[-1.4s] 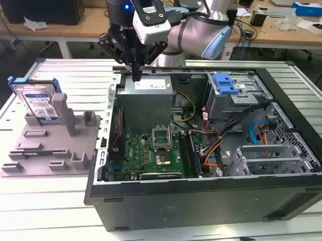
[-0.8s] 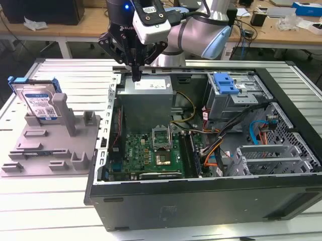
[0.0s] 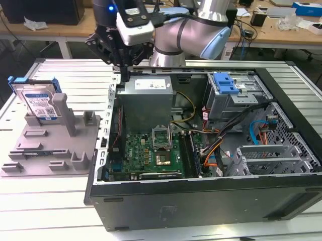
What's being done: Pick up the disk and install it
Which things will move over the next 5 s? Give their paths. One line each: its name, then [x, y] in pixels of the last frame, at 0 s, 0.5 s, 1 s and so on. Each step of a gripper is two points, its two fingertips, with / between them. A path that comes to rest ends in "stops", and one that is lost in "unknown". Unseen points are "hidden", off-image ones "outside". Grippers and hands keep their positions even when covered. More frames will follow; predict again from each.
gripper: [130, 82]/[130, 82] [117, 80]/[117, 80] [108, 78]/[107, 78] [99, 76]/[98, 76] [83, 75]/[83, 75] [72, 74]/[71, 74] [62, 73]/[62, 73] [50, 71]/[50, 71] [46, 70]/[46, 70] stops

